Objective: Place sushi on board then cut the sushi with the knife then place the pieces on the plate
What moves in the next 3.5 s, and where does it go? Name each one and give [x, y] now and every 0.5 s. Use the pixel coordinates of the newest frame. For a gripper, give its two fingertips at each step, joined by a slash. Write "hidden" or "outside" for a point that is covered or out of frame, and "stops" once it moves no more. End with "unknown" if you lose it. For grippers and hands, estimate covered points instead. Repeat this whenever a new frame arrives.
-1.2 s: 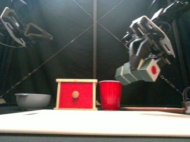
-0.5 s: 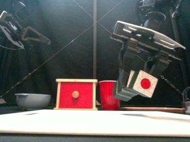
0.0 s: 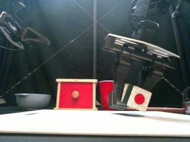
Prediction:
green toy sushi roll: [131, 98] [126, 106] stops
left gripper: [50, 43]/[48, 44] [49, 44]/[48, 45] [49, 44]/[48, 45] [49, 45]/[48, 46] [51, 47]/[50, 49] [52, 49]/[50, 50] [51, 51]/[50, 52] [50, 52]/[49, 53]
right gripper: [117, 100]/[137, 97] [110, 93]/[136, 98] [105, 71]/[127, 80] [104, 48]/[117, 58] [114, 50]/[120, 55] [126, 59]/[127, 60] [124, 64]/[127, 65] [122, 69]/[127, 70]

